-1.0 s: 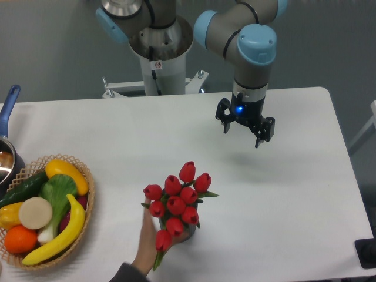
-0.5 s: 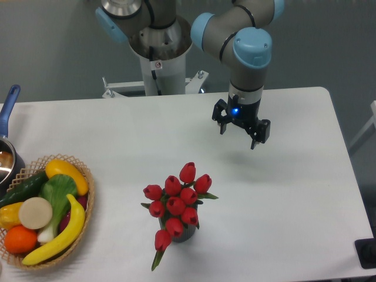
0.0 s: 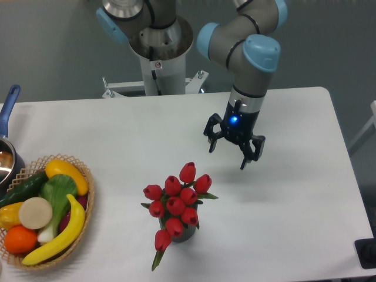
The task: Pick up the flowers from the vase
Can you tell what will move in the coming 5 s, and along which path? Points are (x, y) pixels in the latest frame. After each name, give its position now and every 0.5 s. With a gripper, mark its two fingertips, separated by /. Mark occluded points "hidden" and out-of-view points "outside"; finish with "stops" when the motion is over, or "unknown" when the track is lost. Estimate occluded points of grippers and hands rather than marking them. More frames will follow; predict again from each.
red tulip bouquet: (177, 208) (177, 208) (177, 208) (177, 207) (176, 206) (176, 206) (184, 192) (194, 176) (204, 161) (244, 157) (299, 156)
gripper: (241, 165)/(212, 150) (222, 190)/(192, 170) (211, 198)/(181, 174) (198, 217)/(170, 190) (186, 220)/(159, 193) (170, 211)/(165, 206) (171, 206)/(167, 203) (170, 187)/(165, 182) (188, 179)/(182, 175) (217, 178)/(210, 173) (281, 177)/(273, 173)

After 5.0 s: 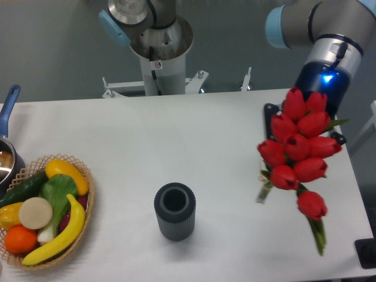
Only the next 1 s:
red tulip bouquet: (299, 156) (311, 173) (297, 183)
gripper: (281, 177)/(273, 173) (307, 186)/(299, 184) (301, 182)/(294, 181)

